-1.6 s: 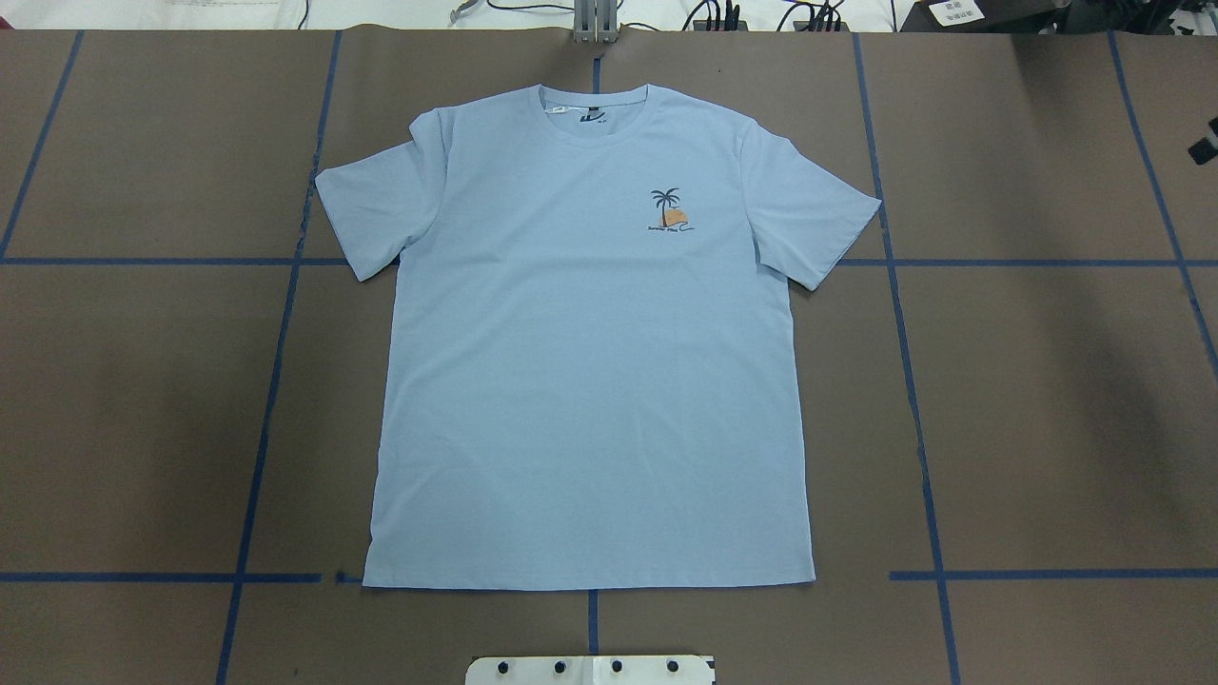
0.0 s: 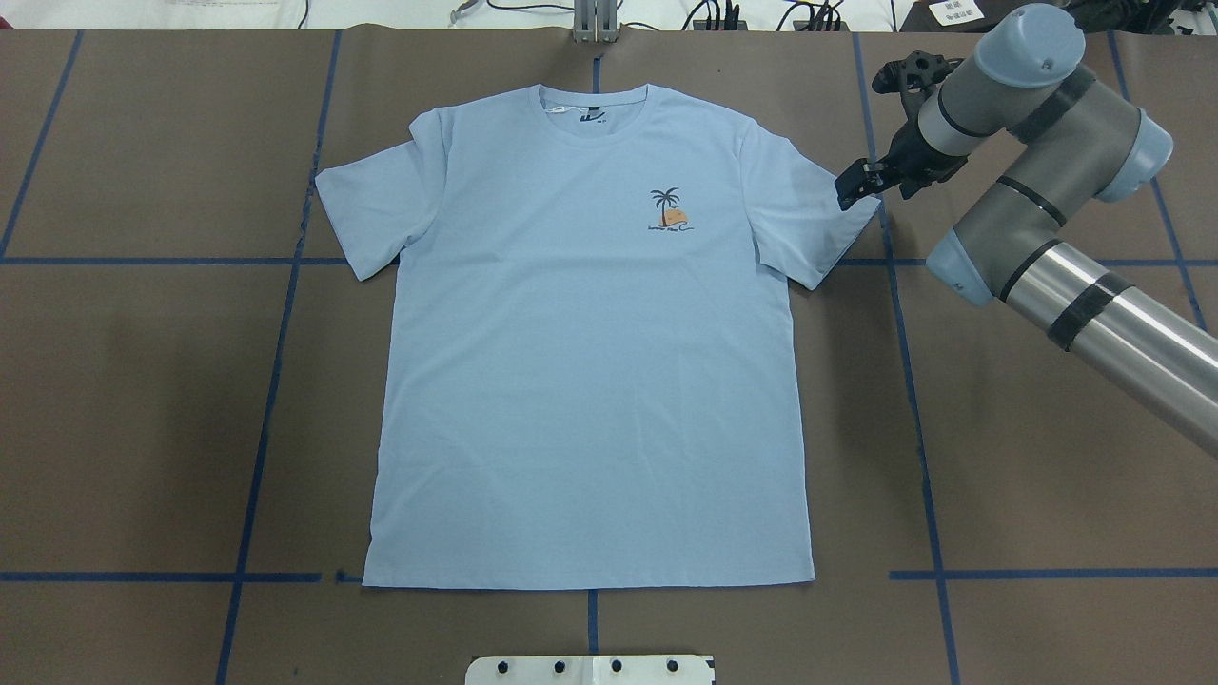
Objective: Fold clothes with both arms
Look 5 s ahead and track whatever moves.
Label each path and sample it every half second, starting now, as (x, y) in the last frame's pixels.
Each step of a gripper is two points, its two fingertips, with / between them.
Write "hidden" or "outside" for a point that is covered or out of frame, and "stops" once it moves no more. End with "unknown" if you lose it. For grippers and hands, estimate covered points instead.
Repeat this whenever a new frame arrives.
robot's left gripper: outside outside outside outside outside outside outside outside (54, 128)/(124, 130) (235, 151)/(298, 146) (292, 172)/(350, 169)
robot's right gripper: (842, 204)/(899, 193) (838, 196)/(893, 186) (844, 203)/(887, 195) (854, 206)/(865, 204) (835, 194)/(836, 194) (738, 171)/(739, 171) (650, 166)/(658, 165) (625, 165)/(678, 158) (674, 188)/(743, 188) (771, 214)/(843, 218) (780, 222)/(852, 226)

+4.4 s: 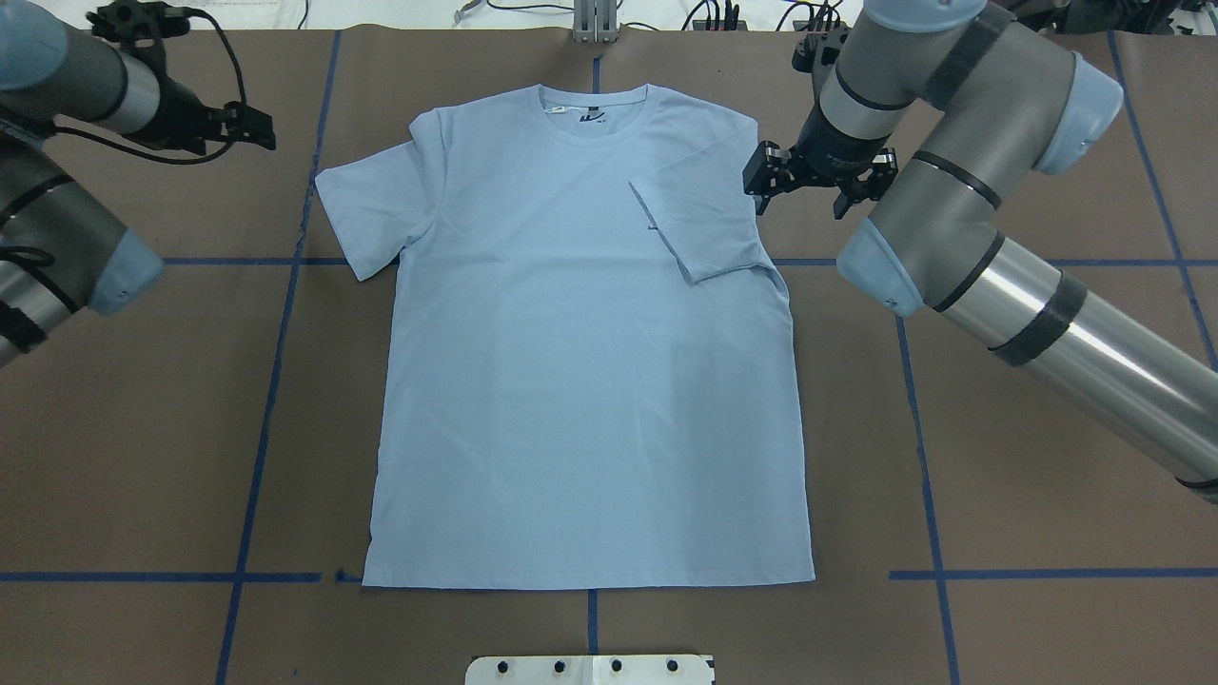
robot's left gripper: (207, 147)/(272, 143) (287, 168)/(346, 165) (301, 178)/(354, 175) (312, 181)/(342, 179) (330, 178)/(331, 178) (357, 158)/(358, 158) (480, 173)/(482, 173) (520, 175)/(523, 175) (495, 167)/(539, 156) (431, 214)/(496, 202) (343, 262)/(414, 254)
robot's right gripper: (759, 210)/(831, 213) (780, 221)/(853, 225) (778, 225)/(851, 228) (775, 227)/(848, 230) (775, 227)/(847, 230) (774, 228)/(846, 231) (777, 234)/(849, 237) (775, 235)/(847, 238) (775, 240)/(847, 242) (778, 283)/(847, 285) (766, 428)/(839, 436)

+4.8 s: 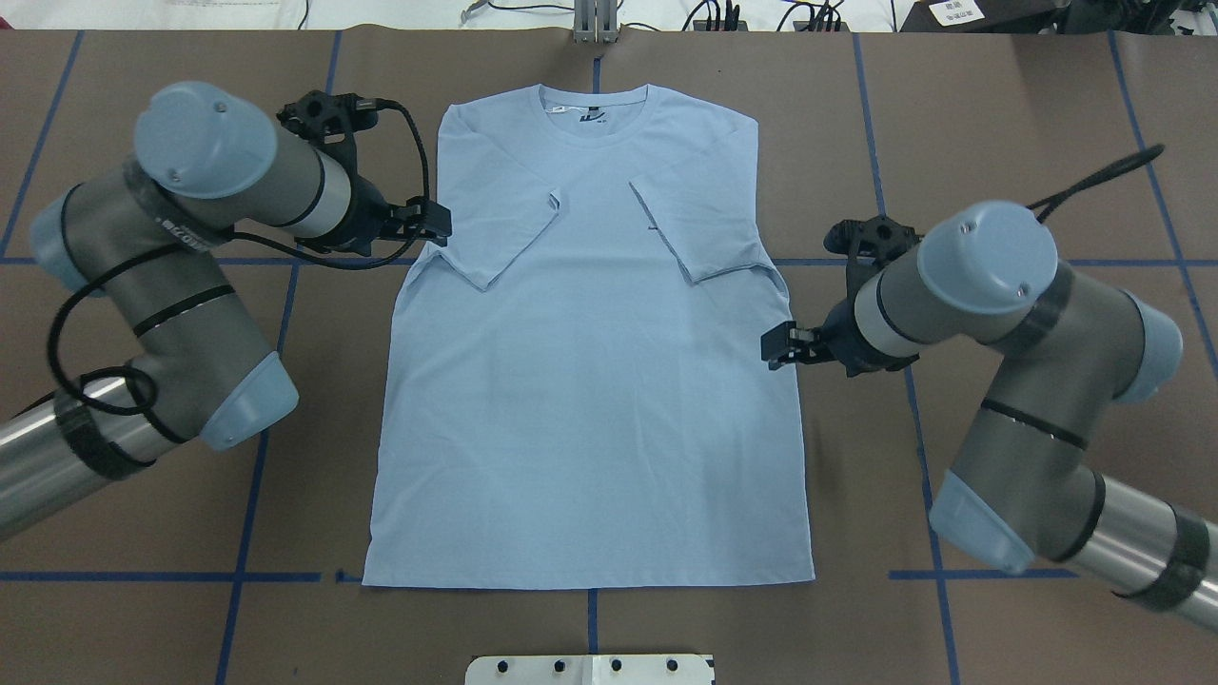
robot's left gripper: (370, 248)/(440, 240) (327, 269)/(398, 261) (328, 265)/(401, 258) (328, 265)/(401, 258) (327, 265)/(400, 258) (316, 337)/(389, 324) (337, 503)/(410, 481) (348, 578)/(418, 553) (352, 579)/(410, 559) (374, 574)/(392, 568) (383, 576)/(384, 576)
robot's right gripper: (772, 367)/(843, 373) (760, 510)/(834, 516) (762, 552)/(836, 556) (774, 555)/(827, 558) (799, 558)/(801, 558) (794, 555)/(796, 555) (791, 554)/(793, 554) (786, 553)/(787, 553) (786, 553)/(788, 553) (789, 552)/(790, 552) (798, 555)/(800, 555)

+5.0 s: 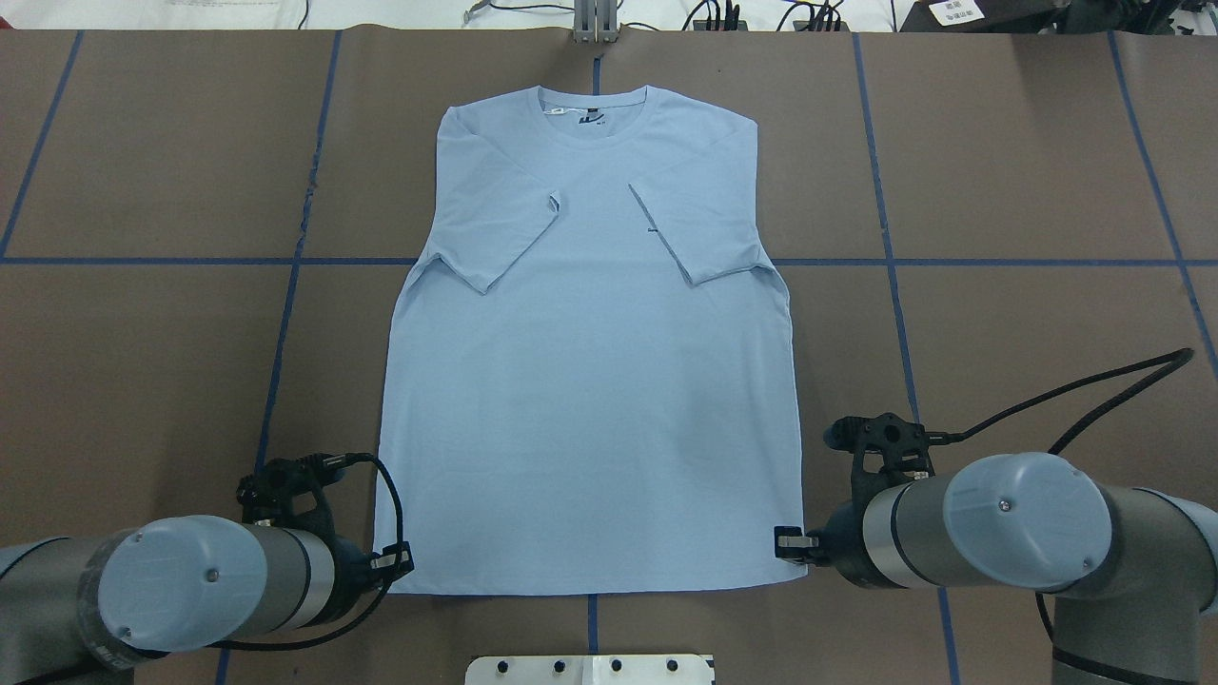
light blue T-shirt: (594, 354) (619, 431) (630, 463) (626, 414) (622, 353) (621, 331) (620, 313) (620, 306) stops
robot's left gripper: (384, 575)/(385, 575) (372, 625)/(373, 625) outside (395, 557)/(396, 557) (396, 408)/(397, 408) (399, 294)/(400, 294) (415, 223)/(416, 223) (425, 200)/(426, 200) (427, 190)/(428, 190) (432, 187)/(434, 187) (413, 188)/(461, 175)
robot's right gripper: (797, 553)/(798, 553) (860, 630)/(862, 630) (879, 670)/(881, 671) (863, 509)/(865, 509) (829, 335)/(831, 335) (811, 244)/(813, 244) (804, 192)/(805, 193) (796, 185)/(797, 185) (807, 181)/(808, 182) (801, 182)/(803, 182) (788, 181)/(822, 189)

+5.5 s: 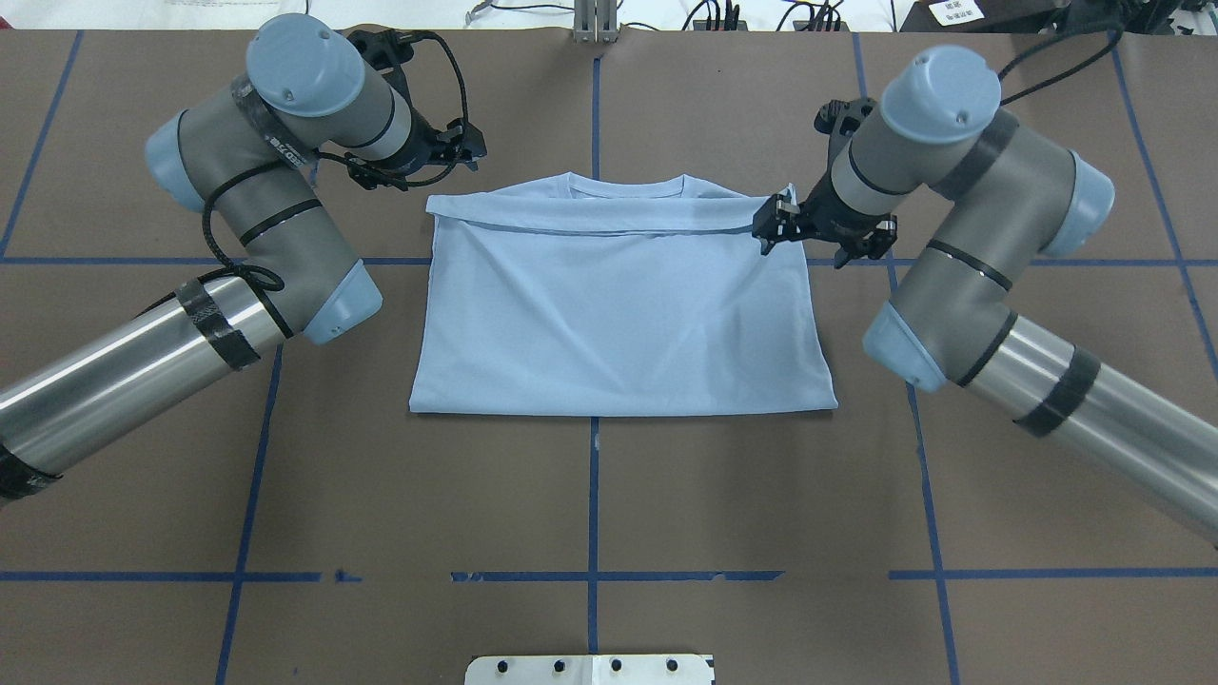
light blue T-shirt: (619, 301) (619, 301) (619, 301) (619, 301) (619, 301) (637, 326) (664, 364) (719, 469) (735, 500) stops
robot's left gripper: (408, 182)/(472, 165) (413, 178)/(477, 159) (412, 178)/(476, 160) (413, 177)/(478, 158) (415, 175)/(480, 156) (416, 174)/(481, 156) (413, 172)/(478, 154) (410, 173)/(475, 154) (412, 197)/(477, 177) (438, 347)/(499, 315) (460, 472)/(521, 432)
robot's right gripper: (766, 253)/(833, 265) (778, 354)/(847, 364) (782, 383)/(850, 392) (786, 390)/(854, 398) (800, 396)/(841, 401) (827, 410)/(828, 410) (839, 527)/(840, 527) outside outside (799, 538)/(878, 546) (797, 462)/(874, 476)

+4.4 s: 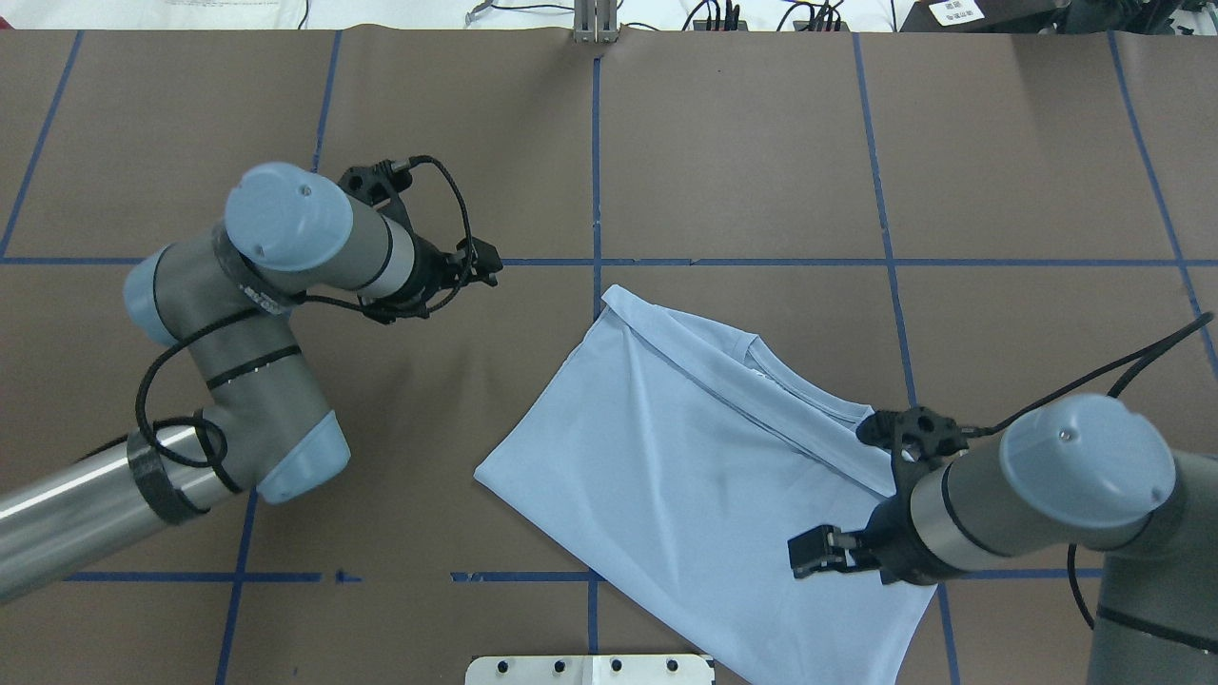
light blue T-shirt: (735, 500) (735, 500) (735, 500) (735, 500) (735, 500) (735, 500) (719, 483) (675, 443) (630, 400) (601, 361) (591, 344)
robot's left gripper: (430, 309)/(492, 281) (460, 456)/(521, 417) (461, 499)/(523, 459) (463, 499)/(522, 461) (474, 491)/(516, 465) (494, 476)/(499, 473) (479, 425)/(480, 425) (468, 335)/(469, 335) (456, 247)/(457, 247) (465, 185)/(465, 184) (504, 151)/(505, 150)
robot's right gripper: (798, 576)/(877, 581) (799, 468)/(876, 481) (795, 454)/(871, 468) stops

